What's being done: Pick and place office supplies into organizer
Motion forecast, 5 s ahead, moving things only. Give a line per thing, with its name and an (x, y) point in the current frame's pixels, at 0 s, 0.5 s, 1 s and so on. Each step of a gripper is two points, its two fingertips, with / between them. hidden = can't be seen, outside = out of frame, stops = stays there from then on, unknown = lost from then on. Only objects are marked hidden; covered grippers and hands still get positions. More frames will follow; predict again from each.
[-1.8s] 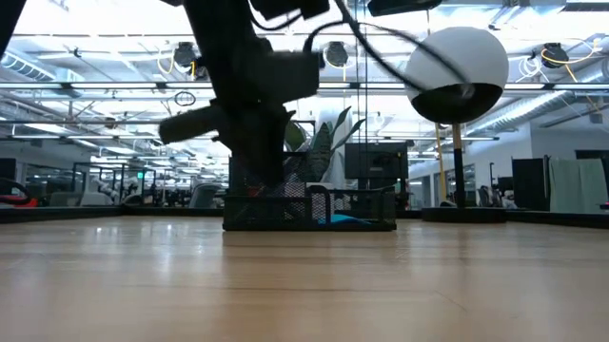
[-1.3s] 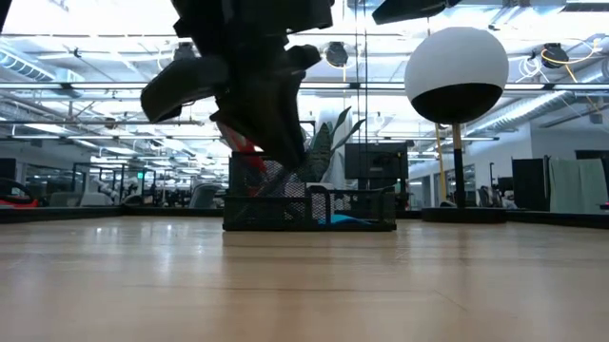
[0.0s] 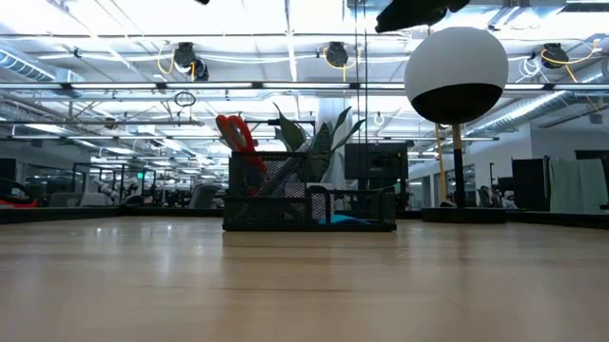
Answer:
robot's left gripper: (206, 1)/(207, 1) (200, 22)/(201, 24) stops
robot's right gripper: (376, 18)/(375, 25) (396, 31)/(384, 43) (507, 55)/(472, 70) outside/(601, 135) outside outside outside outside/(598, 265) outside outside outside

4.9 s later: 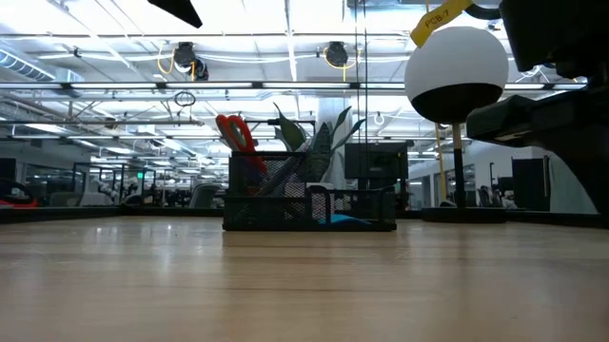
small blue block-shaped item: hidden hidden hidden (435, 221) (365, 199) (311, 180) (297, 173) (283, 167) stops
robot's right gripper: outside outside outside (511, 252)/(497, 251) (357, 217)/(352, 214) (289, 172)/(288, 169) (283, 169)/(284, 166) (283, 171)/(284, 166) (286, 175)/(288, 166) stops

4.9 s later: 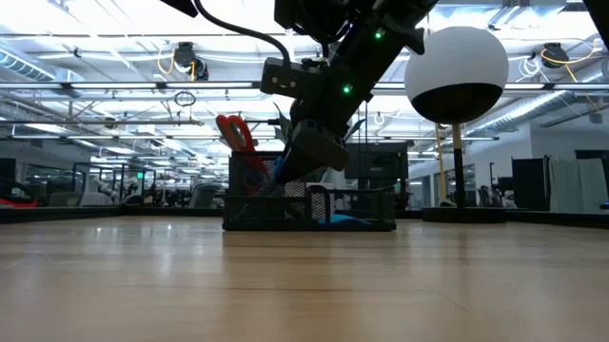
small blue block-shaped item: (283, 170) (283, 173) (284, 176) (284, 176) (280, 197) (277, 213) (276, 218) stops
robot's left gripper: (195, 14)/(196, 15) (195, 14)/(196, 15) (195, 15)/(196, 16) (195, 15)/(196, 16) (195, 15)/(196, 16) (195, 15)/(196, 16) (194, 13)/(195, 14) outside/(170, 0) outside outside outside
robot's right gripper: (286, 178)/(288, 164) (289, 182)/(292, 165) (288, 182)/(291, 164) (288, 183)/(290, 166) (287, 186)/(291, 169) (284, 187)/(289, 166) (286, 137)/(291, 124) (297, 103)/(302, 96) (294, 86)/(299, 82) (331, 2)/(330, 24) (364, 1)/(358, 28)

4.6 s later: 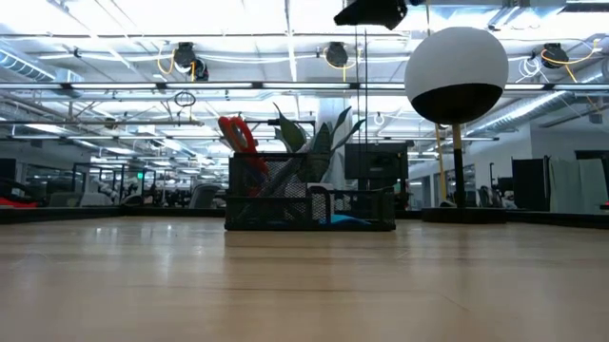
robot's left gripper: outside outside (228, 29)/(227, 28) (220, 41)/(219, 40) (208, 36)/(207, 35) (182, 26)/(182, 24) (158, 26)/(158, 25) (137, 16)/(136, 13) (138, 5)/(137, 2) (137, 8)/(136, 5) (154, 57)/(153, 55)
robot's right gripper: outside/(336, 19) (365, 5)/(358, 32) (364, 8)/(356, 35) (367, 14)/(359, 40) (405, 1)/(392, 30) outside outside outside outside outside (505, 17)/(475, 37)

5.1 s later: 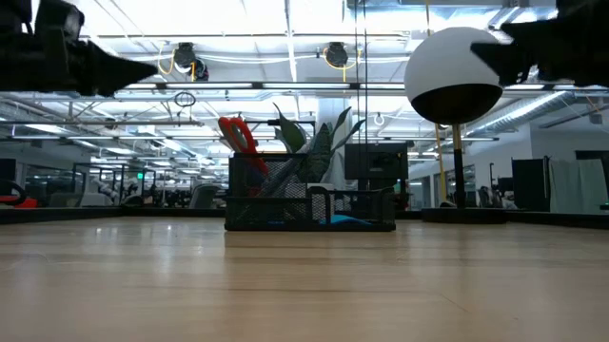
robot's left gripper: (156, 67)/(155, 66) (159, 96)/(158, 96) (159, 100)/(158, 99) (160, 96)/(159, 96) stops
robot's right gripper: (498, 41)/(470, 55) (493, 86)/(468, 90) stops

